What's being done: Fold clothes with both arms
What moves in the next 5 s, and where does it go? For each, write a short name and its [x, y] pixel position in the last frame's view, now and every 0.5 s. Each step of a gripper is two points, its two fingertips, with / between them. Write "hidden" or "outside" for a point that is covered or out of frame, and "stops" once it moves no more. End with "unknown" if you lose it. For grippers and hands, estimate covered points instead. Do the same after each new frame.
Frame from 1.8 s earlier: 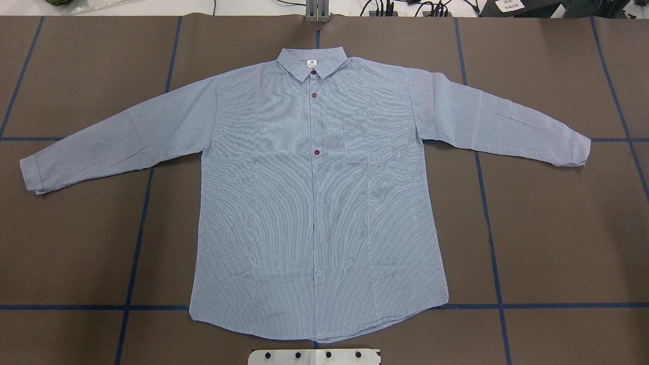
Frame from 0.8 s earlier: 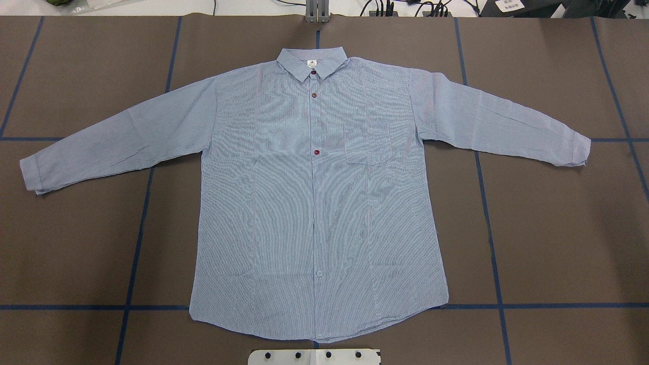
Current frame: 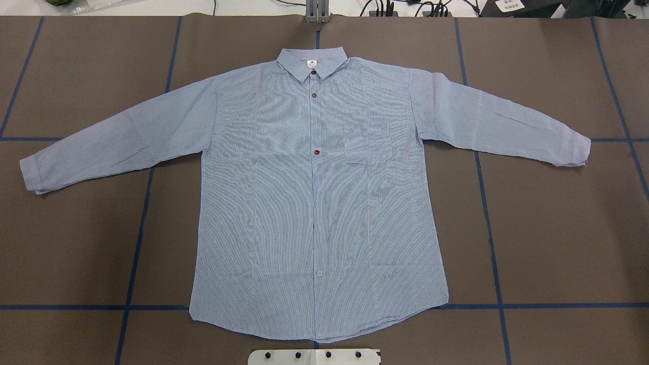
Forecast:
blue striped shirt: [312, 190] [312, 190] [312, 190] [312, 190] [312, 190] [312, 190] [312, 190] [312, 190] [310, 189] [301, 192] [292, 195]
robot's right gripper: outside outside [610, 132]/[646, 140] [588, 145]/[617, 152] [577, 149]/[601, 155] [573, 153]/[596, 158] [569, 156]/[589, 160] [569, 154]/[570, 154] [551, 125]/[552, 125] [450, 75]/[451, 75] [363, 73]/[364, 73]

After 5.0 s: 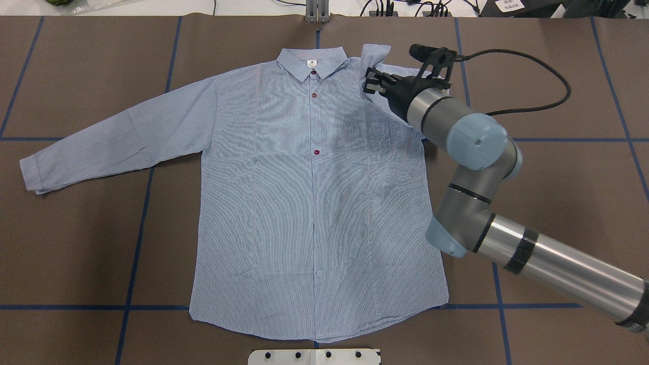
robot's left gripper: outside outside outside outside outside outside outside outside outside outside [4, 152]/[27, 155]
robot's right gripper: [369, 72]/[370, 72] [317, 96]/[319, 96] [292, 112]/[293, 111] [276, 114]/[278, 114] [269, 127]/[271, 127] [243, 125]/[256, 122] [220, 111]/[259, 108] [286, 80]/[325, 80] [377, 56]/[419, 56] [493, 52]/[537, 47] [541, 57]/[584, 51]

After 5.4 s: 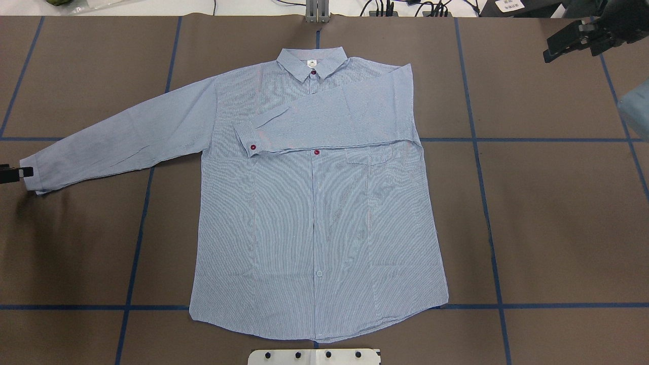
blue striped shirt: [292, 196] [292, 196] [292, 196] [294, 196] [300, 197] [307, 197] [313, 198] [316, 201] stops
robot's left gripper: [11, 168]/[33, 172] [19, 178]/[39, 181] [26, 180]/[39, 183] [38, 177]/[39, 177] [77, 142]/[78, 142] [164, 91]/[164, 91] [281, 92]/[281, 92] [332, 106]/[332, 106] [360, 144]/[360, 144] [369, 164]/[388, 168] [338, 167]/[372, 177]
robot's right gripper: [546, 58]/[589, 51] [548, 59]/[591, 53] [549, 60]/[592, 54] [549, 60]/[592, 54] [548, 60]/[592, 54] [549, 61]/[592, 55] [549, 62]/[593, 56] [549, 62]/[593, 57] [549, 63]/[593, 57] [548, 65]/[591, 59] [510, 84]/[553, 83]

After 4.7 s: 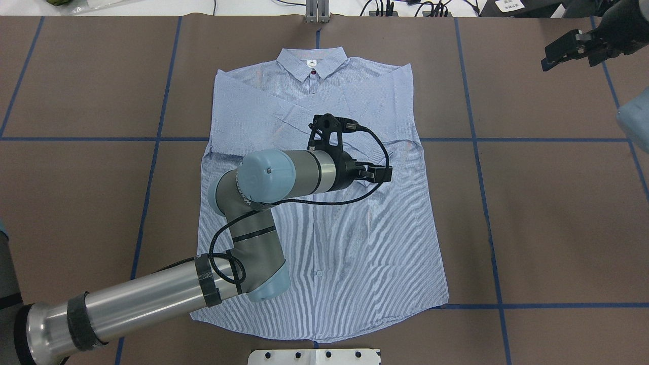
robot's left gripper: [358, 164]/[389, 171] [320, 171]/[354, 182] [246, 194]/[280, 208] [198, 240]/[233, 249] [192, 268]/[228, 274] [187, 290]/[224, 293] [188, 303]/[220, 306] [198, 305]/[212, 306] [201, 306]/[202, 306] [203, 306]/[204, 306] [207, 306]/[208, 306]
robot's right gripper: [542, 67]/[585, 62] [488, 108]/[531, 109] [460, 188]/[504, 191] [451, 232]/[495, 236] [449, 235]/[494, 239] [448, 236]/[493, 239] [447, 237]/[492, 240] [447, 237]/[491, 240] [446, 238]/[491, 241] [447, 247]/[490, 250] [449, 264]/[488, 269]

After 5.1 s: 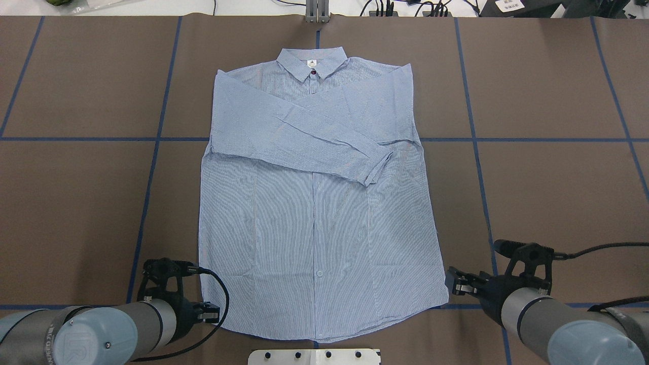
blue striped shirt: [317, 202] [317, 202] [317, 202] [317, 202] [317, 202] [322, 210] [326, 235] [325, 224] [324, 199] [322, 182] [321, 170]
robot's left gripper: [208, 305]/[208, 305] [208, 300]/[209, 300] [208, 300]/[208, 300] [208, 300]/[209, 300] [209, 300]/[210, 300] [216, 302]/[216, 302] [192, 325]/[193, 325] [199, 271]/[200, 271] [199, 172]/[200, 173] [202, 121]/[203, 121] [219, 114]/[219, 114]
robot's right gripper: [448, 269]/[483, 274] [448, 286]/[468, 289] [434, 290]/[454, 293] [437, 293]/[450, 295] [443, 296]/[443, 296] [448, 296]/[448, 296] [484, 311]/[485, 311] [473, 272]/[474, 272] [455, 182]/[456, 182] [445, 112]/[446, 112] [427, 101]/[428, 102]

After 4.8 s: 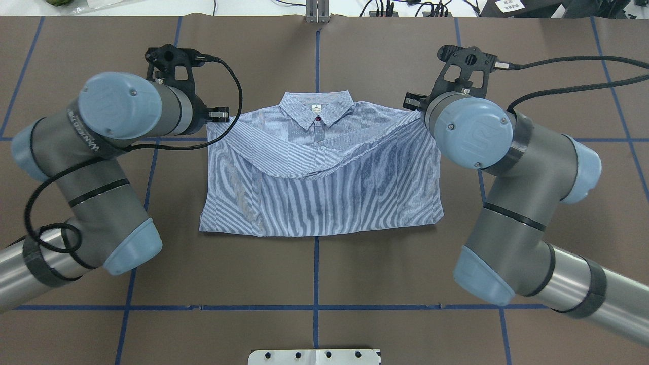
robot's left gripper: [212, 116]/[212, 116] [220, 114]/[221, 114] [213, 112]/[213, 112] [220, 110]/[220, 110] [220, 111]/[221, 111] [214, 107]/[219, 110] [199, 105]/[226, 119] [185, 146]/[217, 159] [194, 189]/[223, 199] [203, 207]/[223, 213] [198, 211]/[218, 217]
robot's right gripper: [431, 102]/[432, 103] [427, 98]/[427, 98] [430, 90]/[430, 91] [420, 88]/[421, 88] [419, 89]/[425, 90] [425, 85]/[428, 85] [418, 75]/[451, 78] [425, 76]/[464, 79] stops

